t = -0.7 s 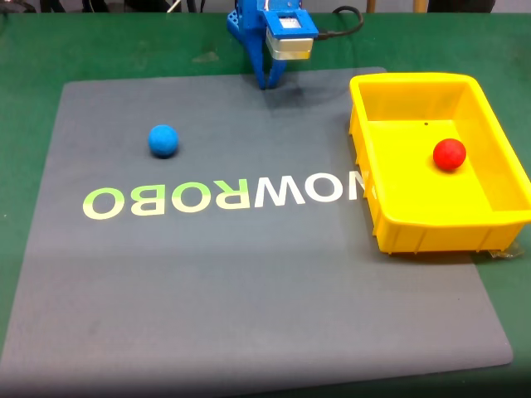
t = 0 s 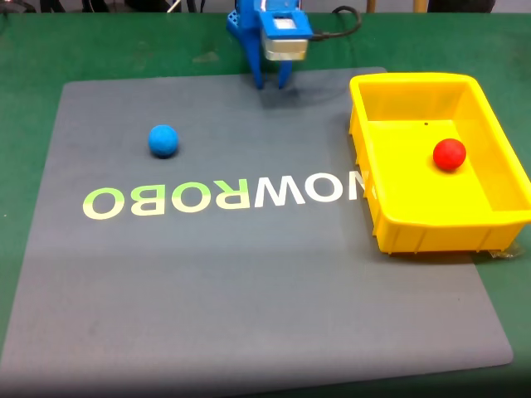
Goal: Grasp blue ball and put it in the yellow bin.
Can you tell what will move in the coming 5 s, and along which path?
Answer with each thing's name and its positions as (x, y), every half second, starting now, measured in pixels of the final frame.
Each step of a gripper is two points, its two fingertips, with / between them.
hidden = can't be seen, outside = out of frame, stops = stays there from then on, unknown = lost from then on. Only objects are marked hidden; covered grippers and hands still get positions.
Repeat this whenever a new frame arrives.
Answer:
blue ball: (163, 140) (163, 140) (163, 140) (163, 140) (161, 140) (156, 139) (156, 132) (324, 110) (446, 88) (432, 158) (466, 170)
red ball: (450, 154) (450, 154) (450, 154) (450, 154) (450, 154) (450, 154) (450, 154) (450, 154) (450, 154) (450, 154) (457, 143)
blue robot gripper: (260, 88)/(280, 88) (210, 92)/(248, 98) (161, 96)/(216, 107) (137, 121)/(194, 135) (135, 139)/(180, 152) (142, 149)/(168, 157) (139, 143)/(168, 149) (314, 128)/(347, 125) (442, 106)/(465, 101) (442, 113)/(484, 97) (418, 72)/(459, 63)

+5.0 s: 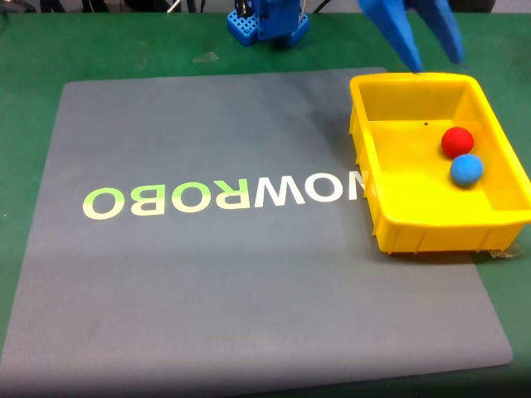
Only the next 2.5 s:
blue ball: (466, 170) (461, 168) (457, 165) stops
blue robot gripper: (418, 72)/(459, 63) (356, 79)/(383, 73) (294, 87)/(307, 84) (268, 89)/(276, 88) (265, 89)/(273, 88) (263, 89)/(271, 88)

